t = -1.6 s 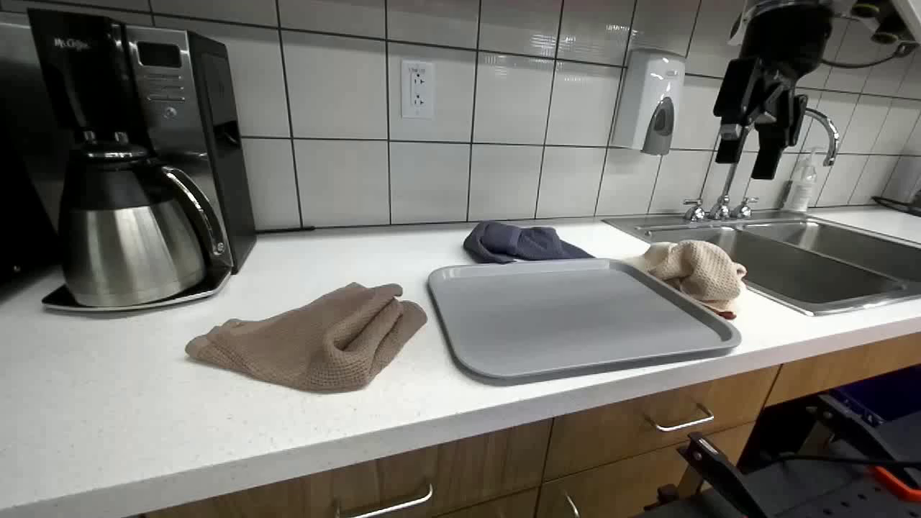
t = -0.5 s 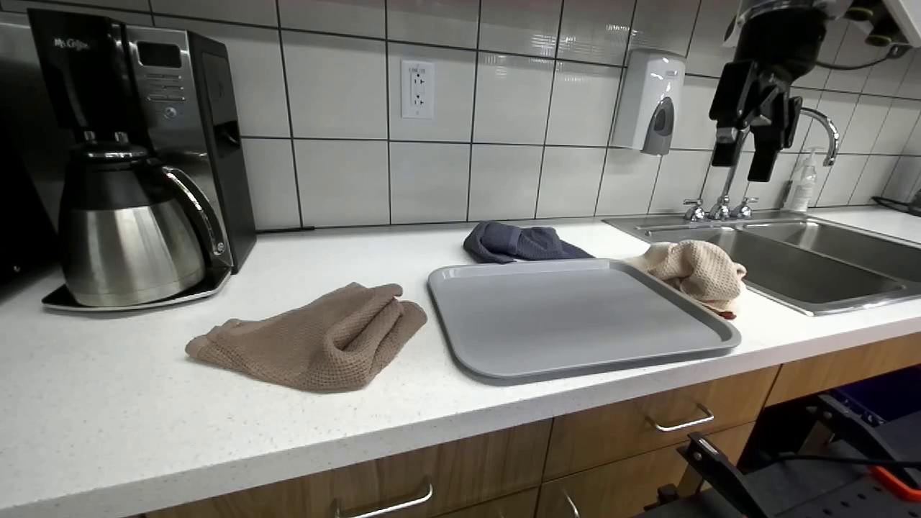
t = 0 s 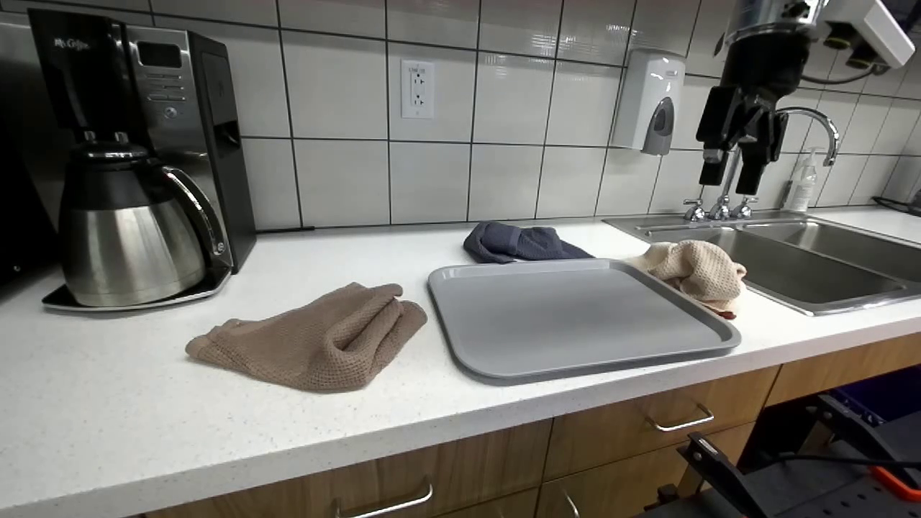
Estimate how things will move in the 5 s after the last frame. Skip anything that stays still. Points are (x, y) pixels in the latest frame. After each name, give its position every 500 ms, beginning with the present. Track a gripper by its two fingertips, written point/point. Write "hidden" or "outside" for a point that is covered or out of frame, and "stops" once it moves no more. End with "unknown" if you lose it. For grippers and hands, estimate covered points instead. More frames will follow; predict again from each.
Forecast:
gripper: (743, 194)/(714, 186) (739, 205)/(707, 205) (745, 212)/(708, 214) (747, 218)/(706, 220) (745, 229)/(702, 231) (738, 244)/(695, 247) (726, 258)/(684, 261) (723, 271)/(681, 274) (723, 273)/(682, 277) (711, 280)/(693, 281) (705, 279)/(702, 279)

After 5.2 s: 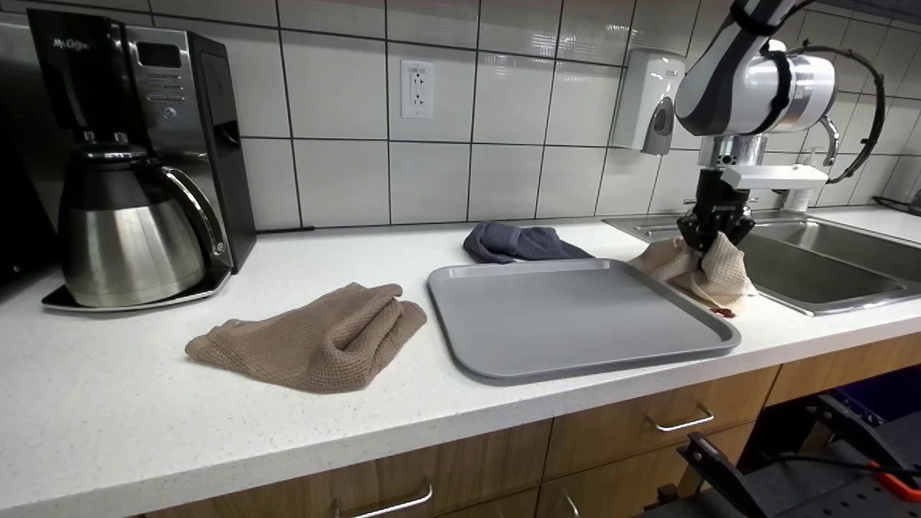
beige waffle towel: (699, 270) (707, 253) (695, 227) (673, 222) (656, 245) (650, 269) (648, 287) stops
gripper: (708, 271)/(705, 271) (714, 242)/(711, 242) (707, 213)/(703, 213) (680, 208)/(677, 208) (660, 229)/(657, 229) (655, 260)/(651, 261) (655, 275)/(652, 276) (661, 290)/(657, 291) (670, 284)/(645, 287) (672, 253)/(633, 255) (664, 226)/(626, 228)

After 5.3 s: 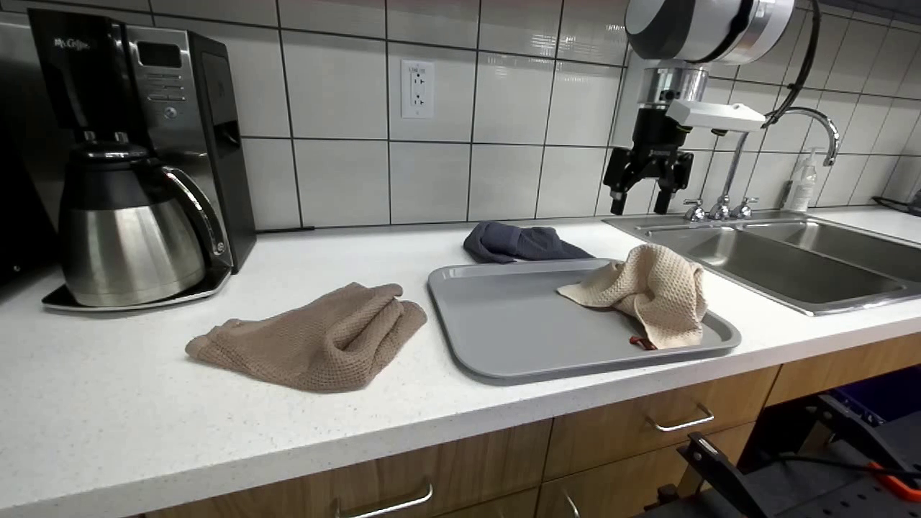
gripper: (658, 214)/(620, 216) (642, 210)/(607, 212) (641, 210)/(606, 212) (641, 210)/(606, 212) (641, 210)/(606, 212) (641, 215)/(606, 218) (633, 220)/(601, 227) (609, 226)/(579, 234) (589, 228)/(562, 236) (575, 234)/(547, 241) (563, 239)/(535, 247)

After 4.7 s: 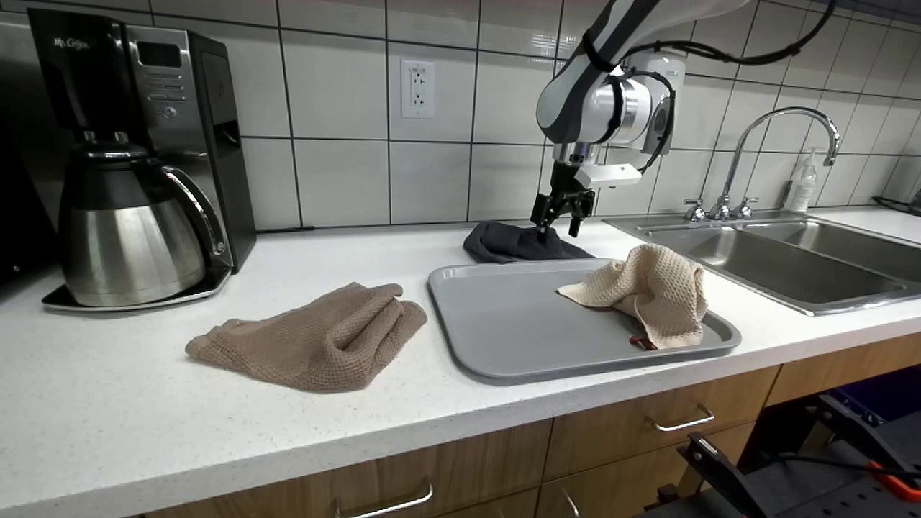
navy blue towel: (521, 245) (521, 245) (521, 245) (521, 244) (520, 242) (518, 239) (518, 229) (523, 224) (526, 220) (529, 217) (532, 213)
gripper: (571, 236)/(544, 243) (559, 241)/(531, 249) (554, 245)/(526, 253) (545, 246)/(529, 250) (534, 247)/(532, 248) (533, 242)/(531, 242) (532, 222)/(530, 222) (536, 215)/(534, 215) (534, 211)/(532, 212) (537, 212)/(536, 212) (542, 205)/(540, 205)

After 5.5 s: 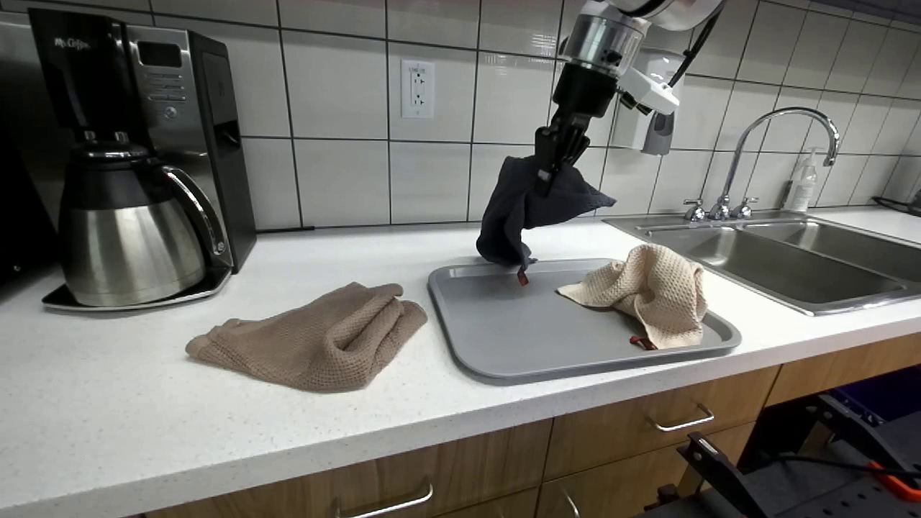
navy blue towel: (535, 206) (542, 202) (551, 196) (557, 192) (558, 188) (555, 191) (556, 202) (561, 213) (566, 224) (567, 241) (565, 262)
gripper: (543, 194)/(541, 195) (551, 193)/(550, 193) (561, 183)/(560, 183) (568, 177)/(566, 177) (573, 174)/(571, 174) (576, 154)/(574, 154) (582, 153)/(580, 153) (590, 165)/(588, 165) (602, 188)/(600, 188) (602, 208)/(600, 208) (597, 243)/(594, 243)

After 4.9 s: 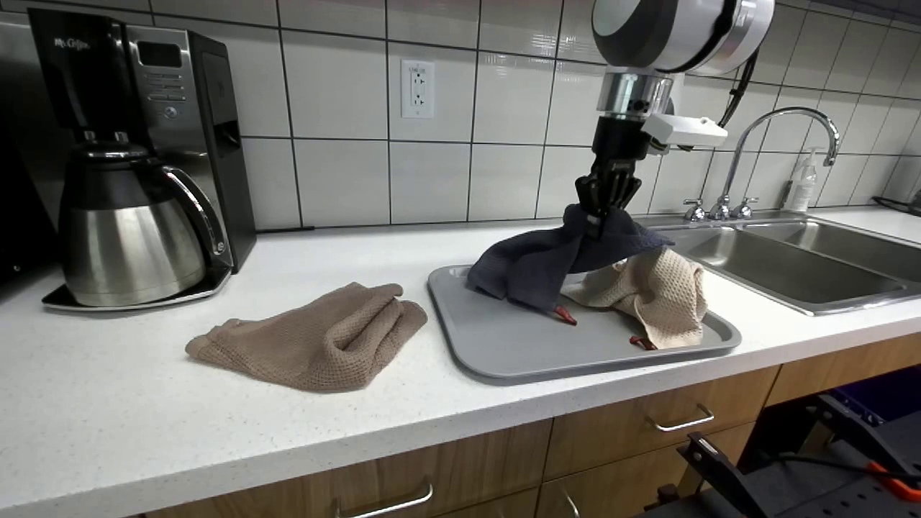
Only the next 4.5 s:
navy blue towel: (564, 260) (570, 274) stops
gripper: (597, 238)/(594, 238) (600, 268)/(598, 269) (604, 283)/(600, 285) (599, 254)/(577, 263) (584, 223)/(554, 234) (560, 220)/(526, 227) (537, 220)/(497, 225) (514, 223)/(467, 225) (478, 227)/(421, 227) (457, 231)/(397, 233)

